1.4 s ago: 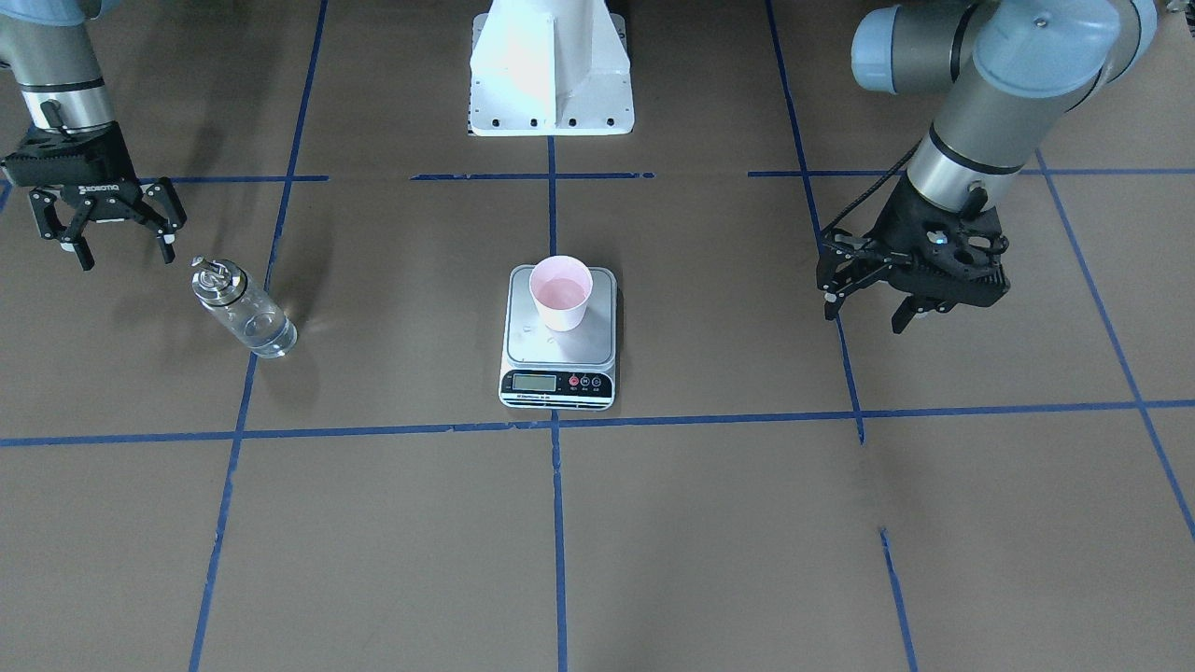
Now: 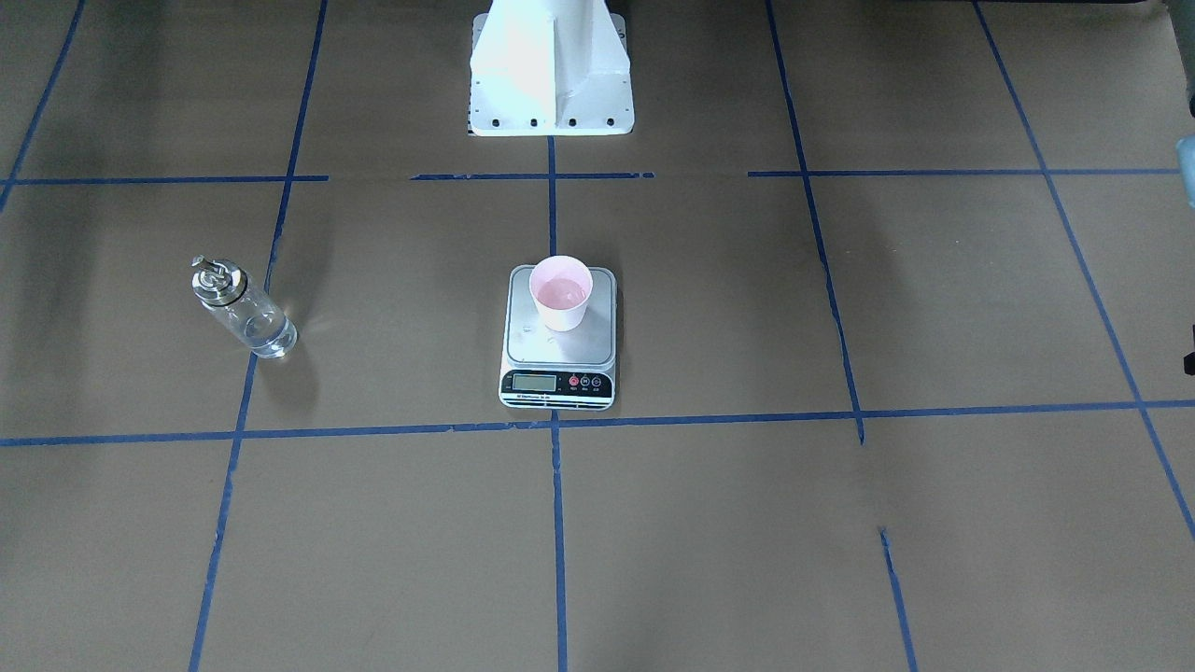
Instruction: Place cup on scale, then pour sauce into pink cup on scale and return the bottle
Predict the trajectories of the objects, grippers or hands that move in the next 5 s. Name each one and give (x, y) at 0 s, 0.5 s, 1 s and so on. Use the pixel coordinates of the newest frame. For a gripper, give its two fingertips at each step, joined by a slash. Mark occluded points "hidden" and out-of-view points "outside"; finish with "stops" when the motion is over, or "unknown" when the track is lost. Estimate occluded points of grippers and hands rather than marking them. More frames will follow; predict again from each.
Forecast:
robot's left gripper: outside/(1188, 367) outside/(1177, 309) outside outside outside outside outside outside stops

